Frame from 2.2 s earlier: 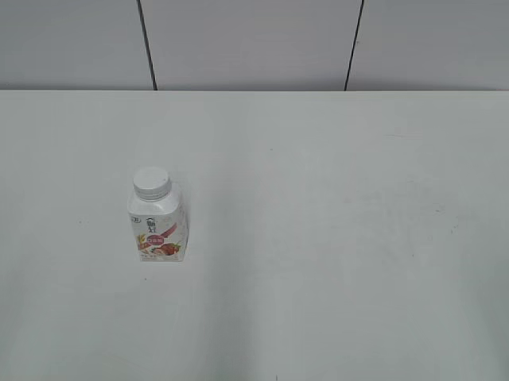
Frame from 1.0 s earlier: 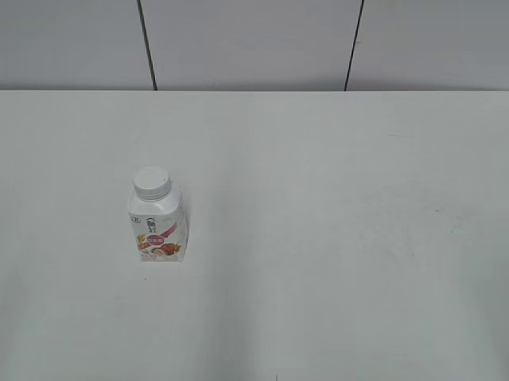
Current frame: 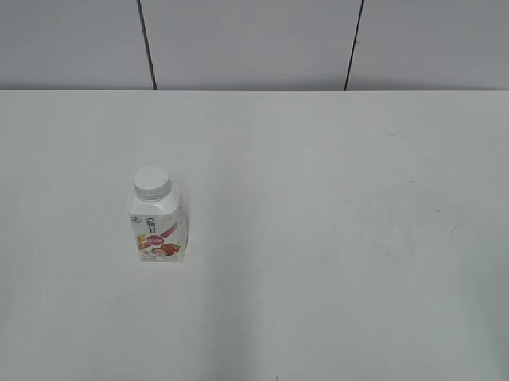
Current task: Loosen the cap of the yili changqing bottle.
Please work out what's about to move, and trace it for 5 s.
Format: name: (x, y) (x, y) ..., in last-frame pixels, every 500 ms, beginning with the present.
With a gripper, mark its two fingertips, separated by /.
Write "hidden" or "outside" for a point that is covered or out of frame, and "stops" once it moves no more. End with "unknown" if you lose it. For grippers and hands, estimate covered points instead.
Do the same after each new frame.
robot's left gripper: outside outside outside outside outside outside/(4, 116) (69, 186)/(82, 211) (122, 206)/(135, 237) (138, 198)/(147, 230) (165, 208)/(173, 241) (165, 213)/(171, 234)

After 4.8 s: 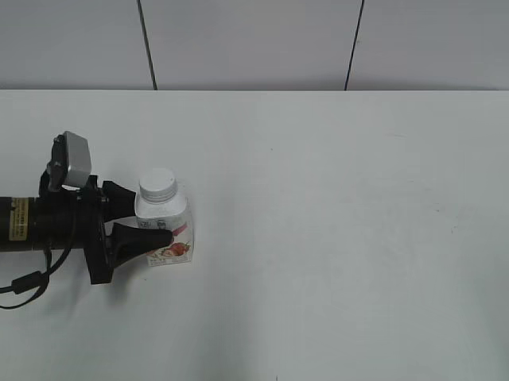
robot's right gripper: outside outside outside outside (478, 149)/outside (415, 126)/(450, 126) (276, 135)/(310, 131) (158, 152)/(196, 146) (133, 178)/(177, 166) (139, 181)/(183, 166) (134, 190)/(175, 176)

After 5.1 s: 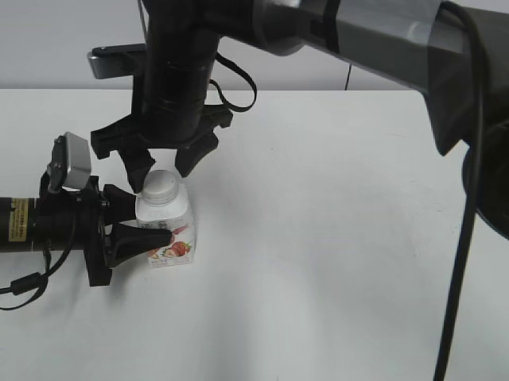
white bottle cap: (160, 186) (160, 186) (160, 186) (160, 186) (160, 186) (161, 187) (160, 186) (159, 184) (163, 152) (180, 133) (254, 92)
robot's right gripper: (137, 187)/(178, 172) (138, 199)/(178, 185) (147, 203)/(183, 191) (143, 193)/(179, 181) (143, 193)/(179, 181) (146, 192)/(177, 182) (158, 198)/(162, 173) (163, 192)/(157, 166) (152, 157)/(176, 139) (153, 147)/(188, 141) (245, 79)/(276, 76)

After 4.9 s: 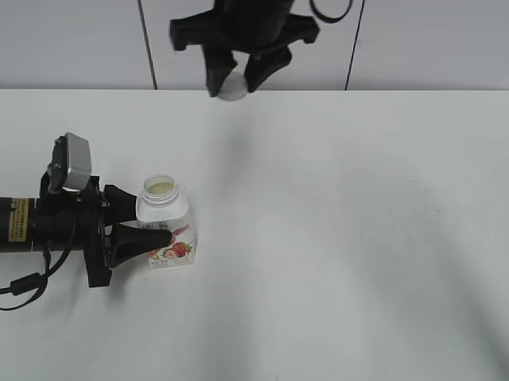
white bottle cap: (231, 87) (375, 118) (474, 154) (432, 202) (418, 216) stops
robot's left gripper: (167, 216)/(171, 237) (167, 216)/(171, 237) (167, 216)/(171, 237) (167, 216)/(171, 237) (167, 216)/(171, 237) (168, 211)/(173, 247) (122, 197)/(127, 230) (48, 134)/(70, 157) outside outside outside
robot's right gripper: (220, 88)/(252, 85) (396, 96)/(427, 93) (455, 167)/(487, 165) (414, 203)/(441, 204) (399, 217)/(434, 216) (396, 204)/(435, 203) (408, 162)/(450, 161) (416, 137)/(460, 133) (428, 99)/(472, 92) (450, 72)/(496, 64) (486, 83)/outside

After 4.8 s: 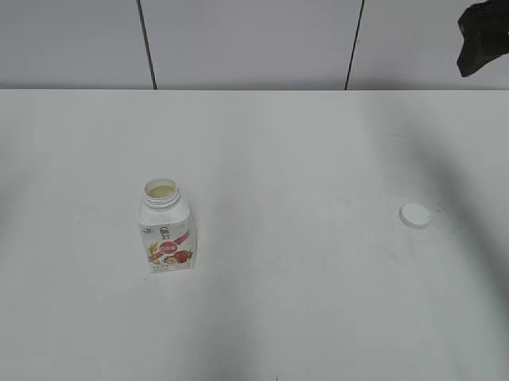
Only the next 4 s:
robot's right gripper: (467, 69)/outside outside outside outside outside outside outside stops

